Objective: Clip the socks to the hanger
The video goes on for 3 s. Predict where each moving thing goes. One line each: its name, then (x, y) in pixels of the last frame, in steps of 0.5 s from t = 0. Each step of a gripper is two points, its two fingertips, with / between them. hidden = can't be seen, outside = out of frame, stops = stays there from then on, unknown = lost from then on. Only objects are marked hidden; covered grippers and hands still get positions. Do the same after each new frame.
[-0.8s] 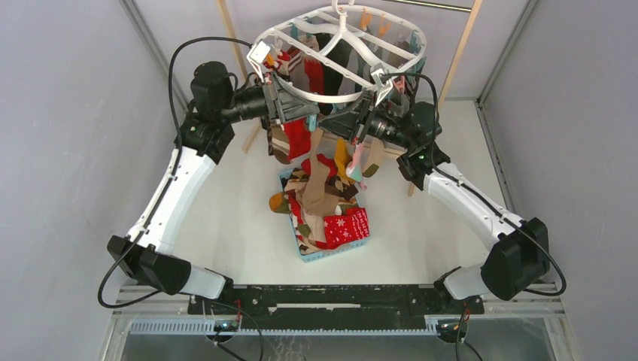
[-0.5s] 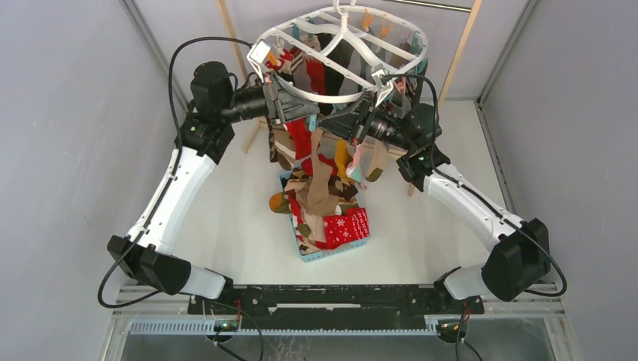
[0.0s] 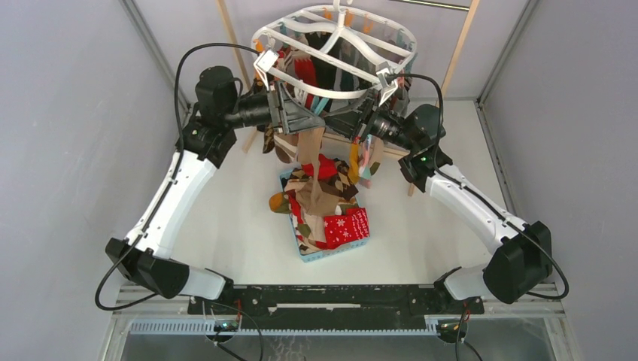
tan sock: (312, 166) (323, 160) (346, 159) stops
robot's left gripper: (320, 119)/(324, 122) (300, 121)/(309, 127) (242, 139)/(264, 146) (212, 183)/(238, 182) (208, 182)/(234, 179) (204, 179)/(231, 174) (203, 181)/(230, 175)
robot's right gripper: (319, 117)/(319, 117) (332, 117)/(334, 114) (356, 137)/(376, 126) (421, 177)/(450, 183) (448, 180)/(474, 193) (422, 174)/(448, 179) (420, 170)/(446, 173)

